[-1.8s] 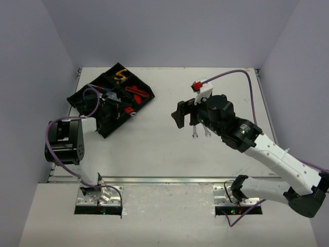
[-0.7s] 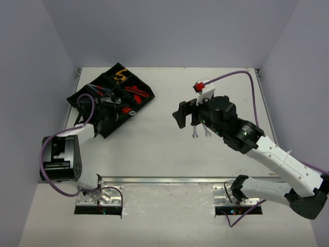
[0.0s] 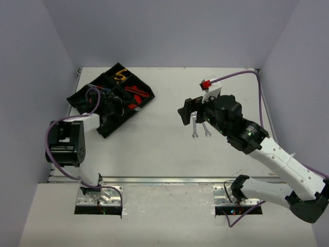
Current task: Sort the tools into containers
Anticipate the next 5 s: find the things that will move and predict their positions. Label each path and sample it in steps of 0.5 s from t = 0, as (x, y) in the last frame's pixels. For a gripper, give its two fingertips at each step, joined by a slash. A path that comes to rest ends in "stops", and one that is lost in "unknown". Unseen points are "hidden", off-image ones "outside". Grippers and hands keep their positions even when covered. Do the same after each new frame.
red-handled adjustable wrench: (122, 104) (123, 104) (123, 104) (124, 105) (126, 110) stops
robot's left gripper: (134, 105)/(135, 104) (136, 107)/(136, 105) (134, 106)/(135, 96) (132, 110)/(135, 95) (127, 114)/(131, 100) (119, 102)/(126, 89) (102, 106)/(117, 102) (104, 124)/(120, 120) (105, 123)/(120, 120) (105, 123)/(121, 120) (119, 129)/(131, 126)
robot's right gripper: (179, 109)/(198, 102) (180, 109)/(199, 102) (180, 109)/(199, 102) (180, 109)/(198, 102) (180, 109)/(198, 102) (182, 107)/(200, 102) (190, 123)/(201, 122) (188, 125)/(194, 125) (190, 124)/(196, 124) (192, 125)/(195, 125) (192, 129)/(192, 129)

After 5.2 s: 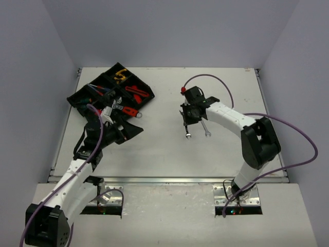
silver open-end wrench: (186, 125) (167, 130) (159, 133) (155, 133) (115, 117) (104, 119) (101, 121) (102, 121) (102, 121) hidden (102, 121)
silver open-end wrench: (204, 125) (204, 125) hidden hidden hidden hidden (204, 125) (204, 125) (204, 125) (192, 131) (166, 136)
robot's left gripper: (132, 133)/(142, 130) (142, 126)/(149, 123) (152, 123)/(157, 121) (155, 118)/(155, 118) (91, 112)/(91, 111) (85, 114)/(85, 113) (86, 113)/(96, 99) (99, 110)/(114, 106) (105, 119)/(121, 118) (127, 130)/(138, 127) (146, 129)/(153, 127)
robot's right gripper: (185, 124)/(185, 124) (163, 130)/(163, 130) (158, 132)/(158, 132) (149, 136)/(159, 130) (183, 127)/(200, 124) (184, 132)/(199, 128) (185, 134)/(201, 130) (202, 124)/(212, 124) (204, 125)/(206, 125) (193, 131)/(193, 131) (163, 135)/(163, 135)

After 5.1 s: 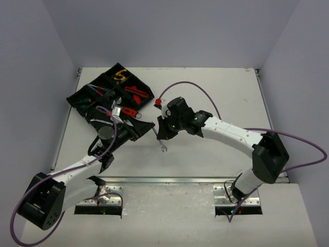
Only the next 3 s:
silver open-end wrench: (159, 137) (153, 139) (112, 112) (102, 110) (103, 121) hidden hidden
robot's left gripper: (148, 128)/(154, 125) (151, 125)/(151, 125) (95, 105)/(95, 105) (87, 102)/(87, 102) (86, 109)/(97, 96) (87, 104)/(105, 99) (88, 120)/(108, 119)
robot's right gripper: (158, 137)/(158, 137) (153, 139)/(153, 138) (168, 140)/(184, 132) (175, 144)/(190, 136) (176, 144)/(192, 135) (203, 123)/(224, 118) (219, 132)/(240, 129)

